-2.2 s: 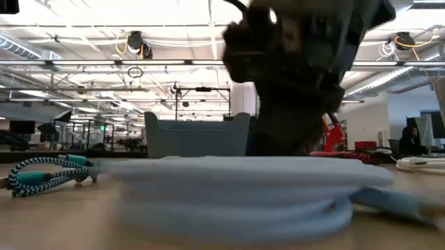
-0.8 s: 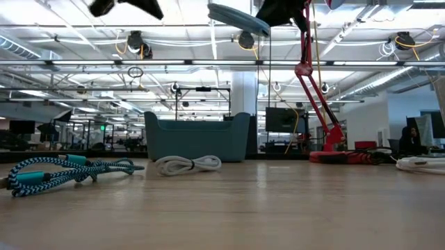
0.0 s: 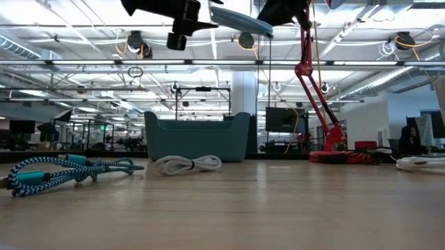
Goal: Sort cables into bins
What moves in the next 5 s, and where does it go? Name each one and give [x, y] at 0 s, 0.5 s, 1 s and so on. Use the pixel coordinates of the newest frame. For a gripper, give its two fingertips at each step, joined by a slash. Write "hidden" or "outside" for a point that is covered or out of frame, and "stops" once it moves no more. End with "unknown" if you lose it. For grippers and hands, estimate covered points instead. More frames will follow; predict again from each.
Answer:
light blue coiled cable: [241, 22] [238, 31] [228, 57] [218, 101] [217, 126] [216, 135] hidden hidden hidden hidden hidden
robot's left gripper: [217, 26]/[222, 3] [223, 23]/[224, 19] [212, 46]/[213, 43] [211, 93]/[213, 90] [215, 120]/[216, 118] [207, 134]/[214, 127] [196, 97]/[203, 90] outside outside [139, 23]/[140, 3] [164, 109]/[169, 103]
robot's right gripper: [256, 24]/[257, 25] [253, 29]/[255, 30] outside outside outside outside outside outside outside outside/[280, 2] outside/[291, 16]

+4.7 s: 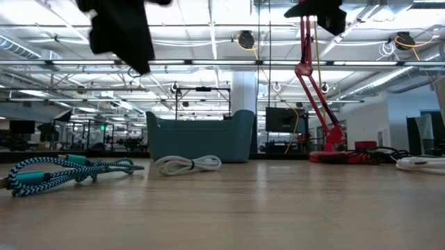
small white cable with black tie: [188, 165] [188, 165] [188, 165] [189, 165] [193, 165] [203, 156] hidden hidden hidden hidden hidden
robot's left gripper: [147, 73]/[150, 61] [168, 113]/[173, 108] [166, 148]/[171, 143] [167, 159]/[173, 154] [178, 156]/[184, 150] [171, 179]/[175, 177] [220, 31]/[221, 29] outside outside outside outside
robot's right gripper: outside/[285, 12] outside/[296, 14] outside/[297, 13] outside/[296, 14] outside/[296, 14] outside/[295, 13] outside outside outside outside outside

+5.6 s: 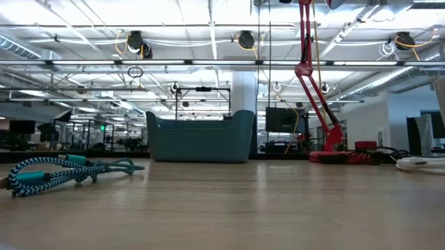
robot's left gripper: outside outside outside outside outside outside [146, 7]/outside [93, 117]/[108, 105] [80, 156]/[97, 149] [90, 138]/[116, 130] [73, 167]/[94, 165]

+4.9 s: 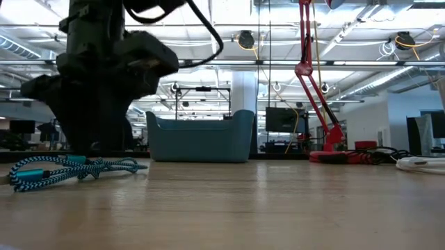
teal and black braided cable: [70, 172] hidden hidden hidden hidden hidden hidden hidden hidden hidden [438, 4]
robot's left gripper: [77, 158]/[98, 155] [85, 179]/[96, 178] [202, 103]/[204, 101] outside outside outside outside outside outside outside outside

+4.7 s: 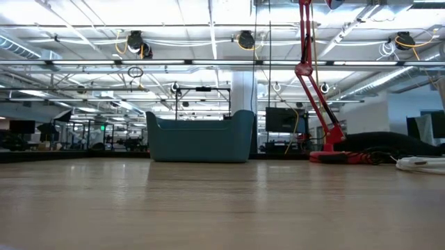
robot's right gripper: outside outside outside/[443, 9] outside outside outside outside outside outside outside [394, 48]/[392, 52]

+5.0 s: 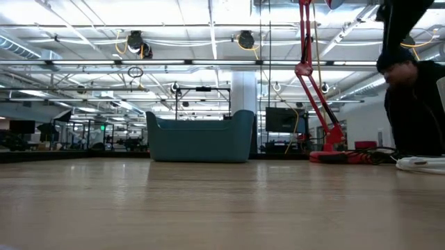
large white coiled cable: [428, 165] [428, 165] [428, 165] [428, 165] [428, 165] [428, 165] [433, 164] [404, 123] [308, 62] [249, 63] [218, 98]
robot's right gripper: [394, 48]/[392, 52] [432, 124]/[430, 119] [414, 147]/[419, 146] outside outside outside outside [443, 131]/[443, 132] [293, 24]/[294, 25] [224, 36]/[224, 36] [206, 84]/[206, 85]

